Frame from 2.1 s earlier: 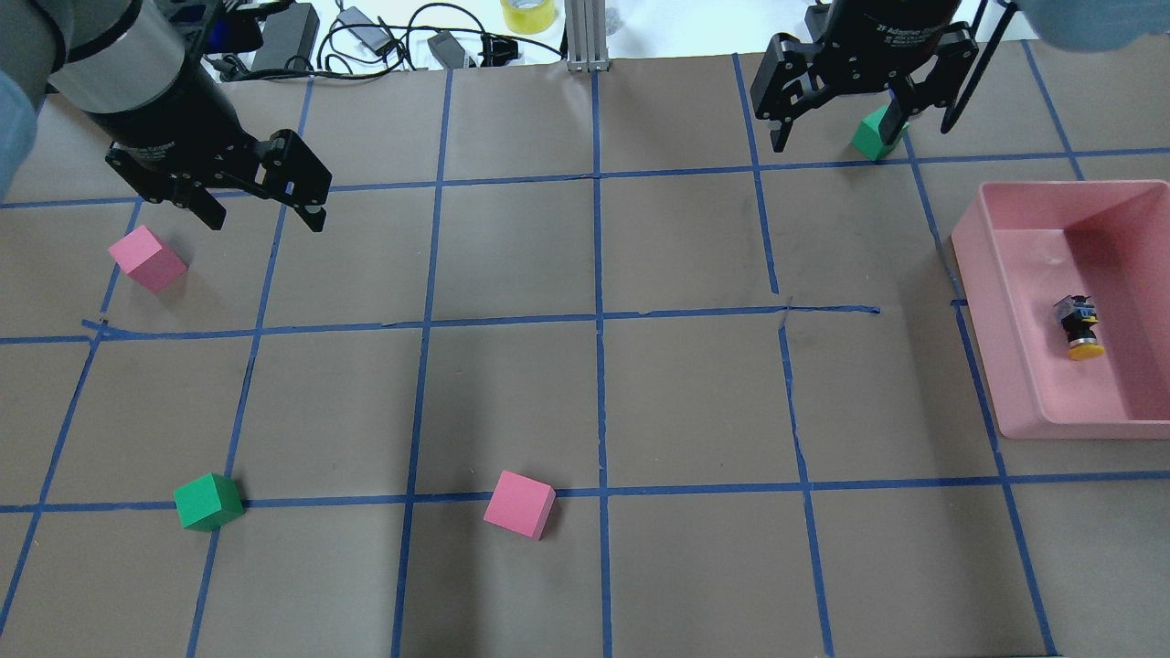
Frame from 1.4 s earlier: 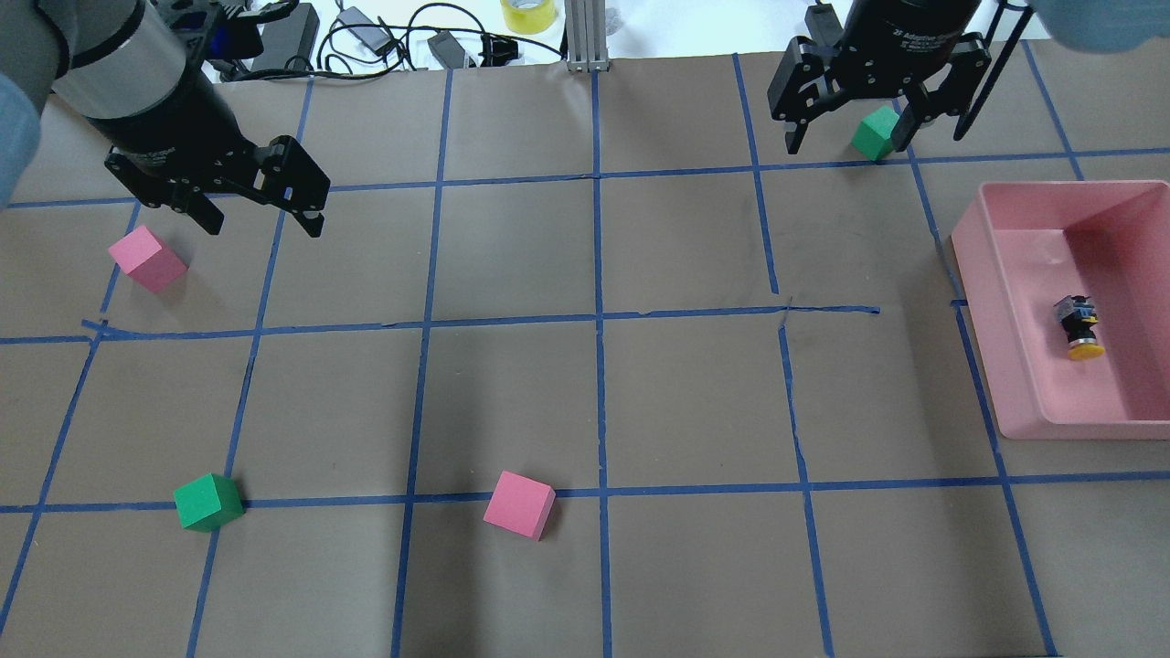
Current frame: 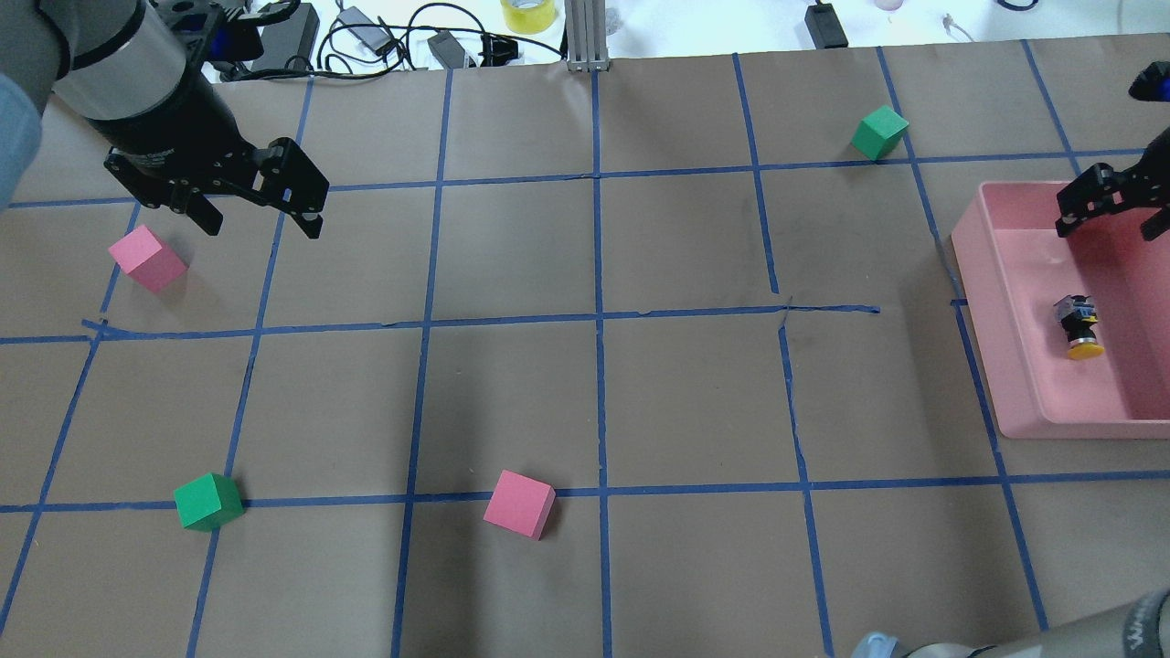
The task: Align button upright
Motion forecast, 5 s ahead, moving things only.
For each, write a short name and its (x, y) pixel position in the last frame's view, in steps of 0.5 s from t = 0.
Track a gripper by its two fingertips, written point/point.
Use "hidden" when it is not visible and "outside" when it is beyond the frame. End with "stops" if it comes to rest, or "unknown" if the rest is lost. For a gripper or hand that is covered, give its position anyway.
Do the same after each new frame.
robot's right gripper: (1060, 248)/(1137, 253) (1055, 273)/(1131, 277) (1053, 276)/(1128, 280) (1042, 279)/(1115, 283) (1035, 285)/(1106, 289) (1031, 289)/(1101, 292) (1025, 300)/(1094, 303) (1027, 297)/(1096, 298) (1030, 299)/(1091, 297) (1043, 302)/(1068, 301) (1050, 294)/(1075, 293)

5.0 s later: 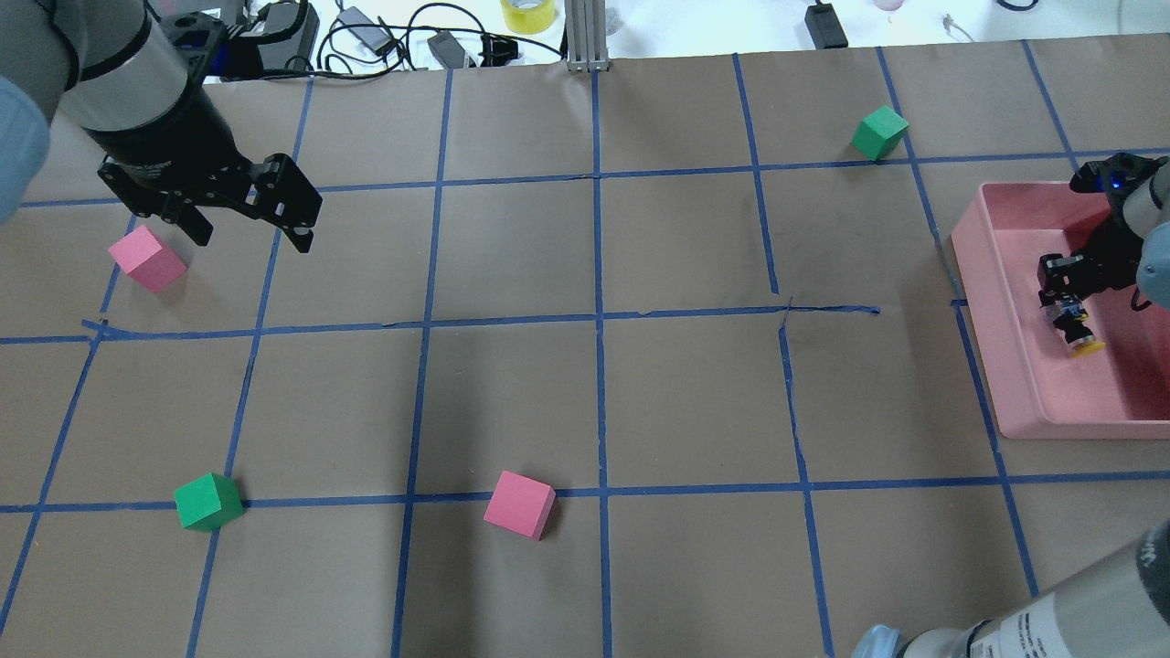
yellow-capped push button: (1073, 324) (1085, 312) (969, 283) (838, 252) (722, 251) (626, 294) (599, 318) (599, 328) (599, 335) (598, 342) (596, 349)
robot's left gripper: (210, 238)/(304, 244) (211, 238)/(304, 244) (212, 240)/(306, 246) (213, 240)/(306, 246) (212, 239)/(305, 245) (212, 239)/(305, 245) (217, 247)/(309, 254) (216, 258)/(310, 265) (216, 322)/(313, 329) (240, 381)/(336, 385) (292, 401)/(382, 410)
robot's right gripper: (1049, 295)/(1074, 294) (1072, 261)/(1099, 260) (1048, 187)/(1077, 185) (868, 168)/(897, 168) (684, 222)/(710, 226) (597, 271)/(621, 276) (586, 286)/(609, 291) (590, 299)/(613, 304) (588, 305)/(611, 310) (583, 312)/(606, 317) (585, 320)/(608, 324)

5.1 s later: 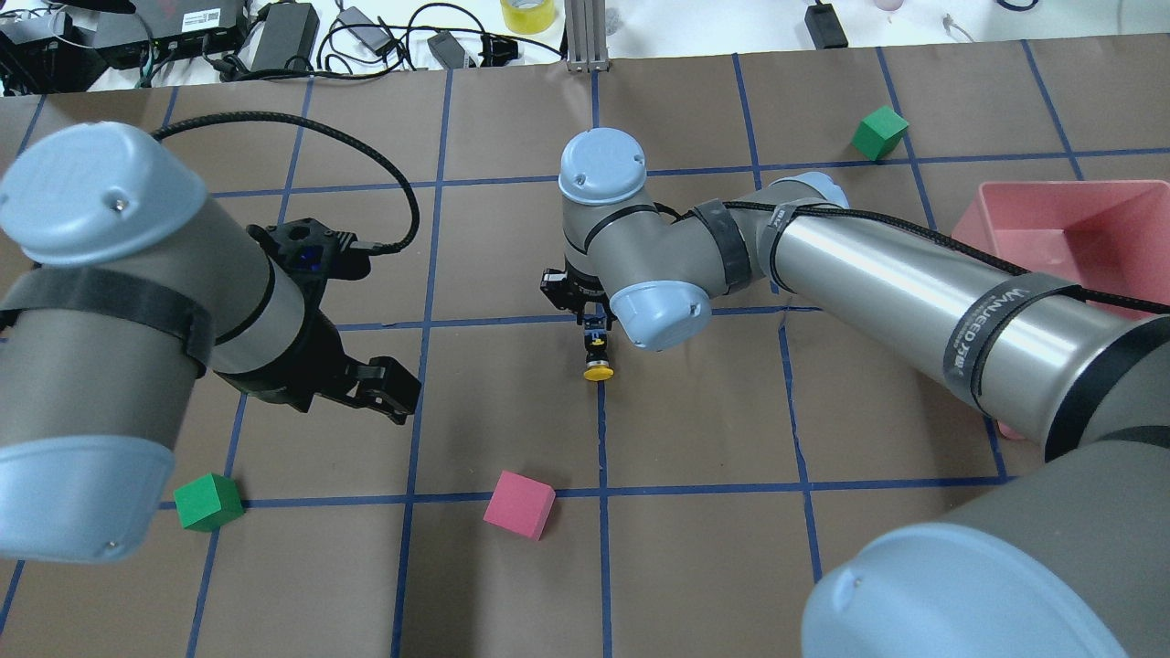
robot's left gripper: (310, 403)/(398, 413) (369, 434)/(451, 443) (421, 432)/(500, 438) (463, 412)/(537, 417) (496, 395)/(566, 398) (531, 386)/(601, 390) (554, 387)/(622, 391) (558, 374)/(624, 377) (565, 366)/(628, 369) (581, 371)/(616, 373) (589, 377)/(617, 376)
robot's right gripper: (585, 319)/(608, 324) (570, 313)/(621, 322) (597, 250)/(666, 259) (695, 187)/(778, 194) (762, 141)/(860, 149) (809, 134)/(909, 137) (812, 130)/(913, 134) (818, 128)/(920, 129) (795, 133)/(897, 129) (793, 142)/(894, 138) (793, 144)/(893, 141)

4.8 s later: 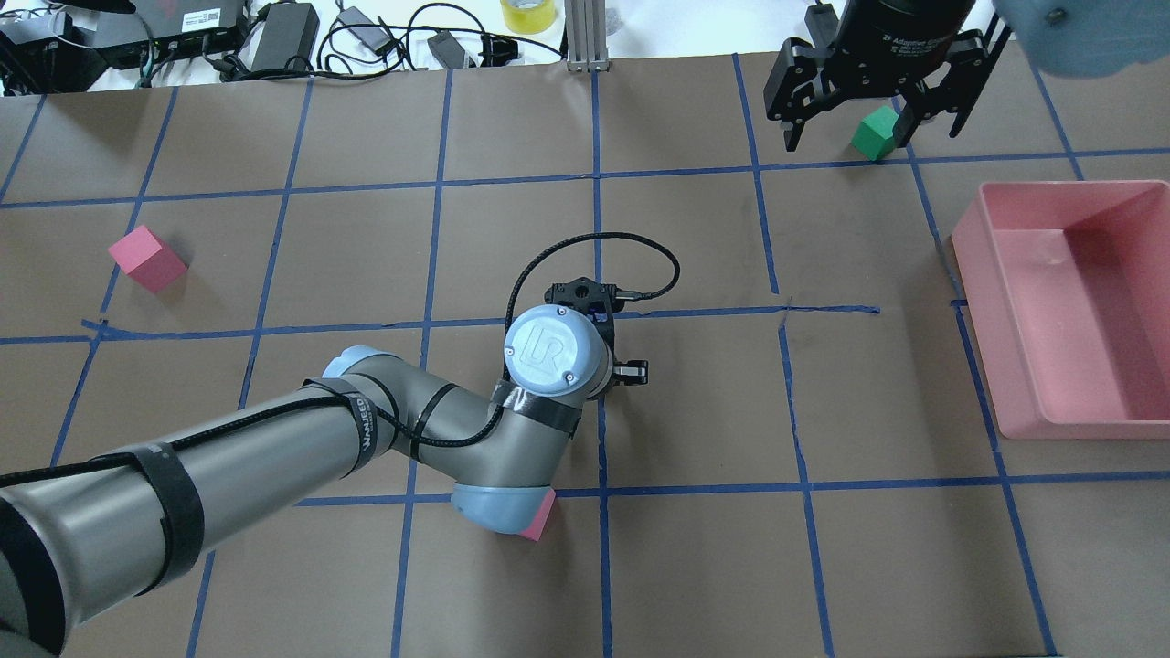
robot's left gripper: (584, 375)/(613, 375) (605, 391)/(634, 385) (620, 407)/(647, 390) (624, 399)/(646, 377) (631, 396)/(649, 370) (633, 389)/(649, 362) (629, 387)/(643, 361) (627, 384)/(641, 356) (610, 388)/(632, 338) (549, 321)/(577, 258) (449, 233)/(501, 182)

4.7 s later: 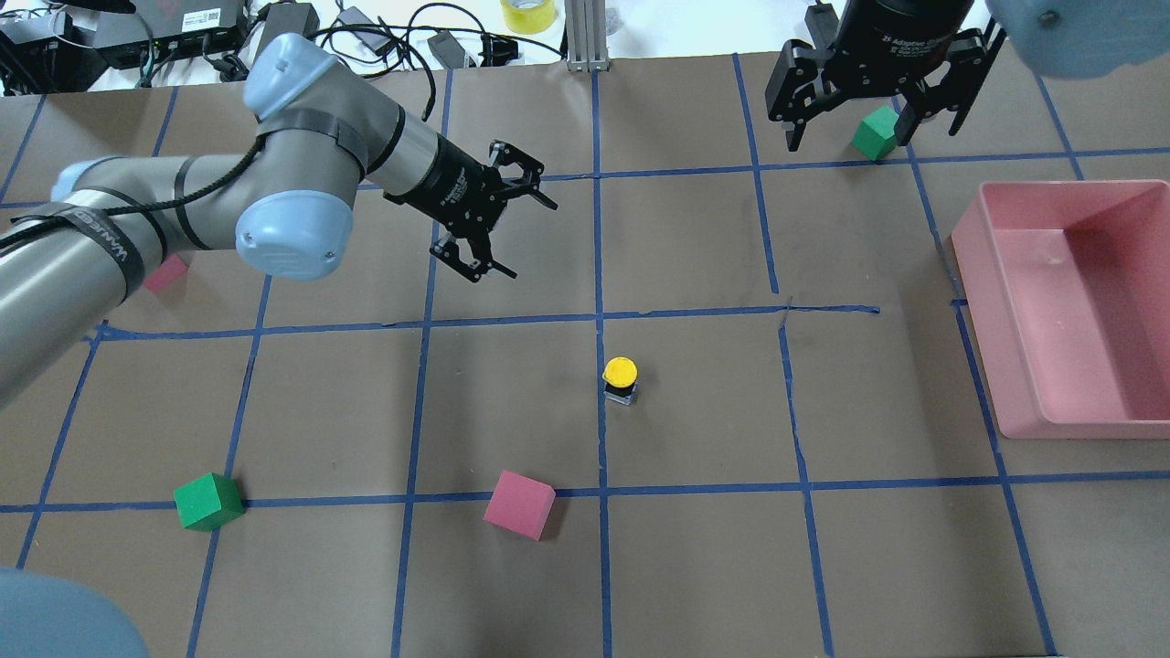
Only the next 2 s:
robot's left gripper: (517, 276)/(552, 213) (377, 218)/(441, 184) (194, 196)/(283, 190) (171, 183)/(266, 176) (193, 188)/(287, 177)

